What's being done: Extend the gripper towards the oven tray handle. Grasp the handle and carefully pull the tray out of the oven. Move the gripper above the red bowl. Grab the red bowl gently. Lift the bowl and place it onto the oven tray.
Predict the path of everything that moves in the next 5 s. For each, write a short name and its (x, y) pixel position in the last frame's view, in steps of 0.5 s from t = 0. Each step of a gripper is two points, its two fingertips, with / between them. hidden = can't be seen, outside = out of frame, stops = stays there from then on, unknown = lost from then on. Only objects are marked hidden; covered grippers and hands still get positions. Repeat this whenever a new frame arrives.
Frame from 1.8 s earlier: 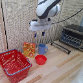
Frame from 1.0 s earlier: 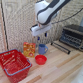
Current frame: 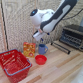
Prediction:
gripper: (48, 35)/(43, 40) (54, 34)/(49, 39) (59, 33)/(54, 38) (63, 32)/(59, 38) (69, 33)/(64, 39) (74, 34)/(70, 39) (77, 37)/(72, 41) (78, 38)/(73, 42) (77, 39)/(76, 40) (76, 39)/(76, 40) (75, 40)/(74, 40)

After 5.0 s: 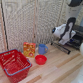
metal oven tray: (75, 37) (75, 37) (75, 37) (72, 38) (70, 39) stops
gripper: (75, 40)/(74, 40) (74, 40)/(74, 41) (74, 40)/(74, 40) (70, 41)/(70, 41) (67, 42)/(66, 43) (67, 41)/(64, 44) (66, 35)/(61, 40) (64, 31)/(59, 37) (62, 33)/(56, 38) (60, 35)/(54, 39) (58, 37)/(51, 40)

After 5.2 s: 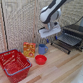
red bowl: (41, 60) (41, 60) (41, 60) (41, 60) (41, 60) (40, 59) (39, 57) (39, 53) (43, 44) (47, 37) (52, 32)
gripper: (57, 39)/(49, 41) (51, 45)/(44, 47) (50, 50)/(43, 52) (49, 56)/(42, 57) (49, 58)/(42, 60) (47, 59)/(44, 60) (45, 57)/(44, 57) (46, 52)/(45, 52) (50, 42)/(50, 42) (54, 36)/(54, 36) (58, 31)/(58, 31)

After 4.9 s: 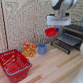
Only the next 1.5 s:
red bowl: (51, 32) (56, 29) (62, 29) (66, 31)
gripper: (58, 31)/(57, 31) (63, 29)/(62, 29) (69, 29)/(69, 29) (72, 31)/(72, 31)

